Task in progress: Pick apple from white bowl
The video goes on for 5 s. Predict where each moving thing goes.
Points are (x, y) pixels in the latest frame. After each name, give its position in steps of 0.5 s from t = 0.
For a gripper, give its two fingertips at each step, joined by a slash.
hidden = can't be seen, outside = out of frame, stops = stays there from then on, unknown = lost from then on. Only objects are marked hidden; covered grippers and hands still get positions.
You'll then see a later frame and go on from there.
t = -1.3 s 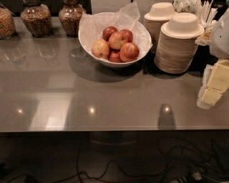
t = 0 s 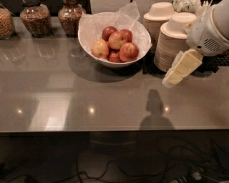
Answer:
robot gripper: (168, 87)/(165, 83) (151, 77)/(150, 71) (134, 66)/(135, 60) (123, 59)/(126, 51) (122, 58)/(127, 49) (123, 57)/(129, 46) (124, 56)/(131, 43) (126, 57)/(133, 42) (126, 60)/(133, 44) (123, 61)/(131, 46) (123, 60)/(131, 46)

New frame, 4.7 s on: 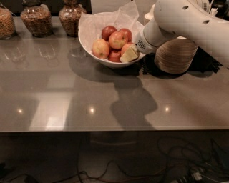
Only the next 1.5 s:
red apple: (130, 52) (131, 50) (132, 49) (132, 48)

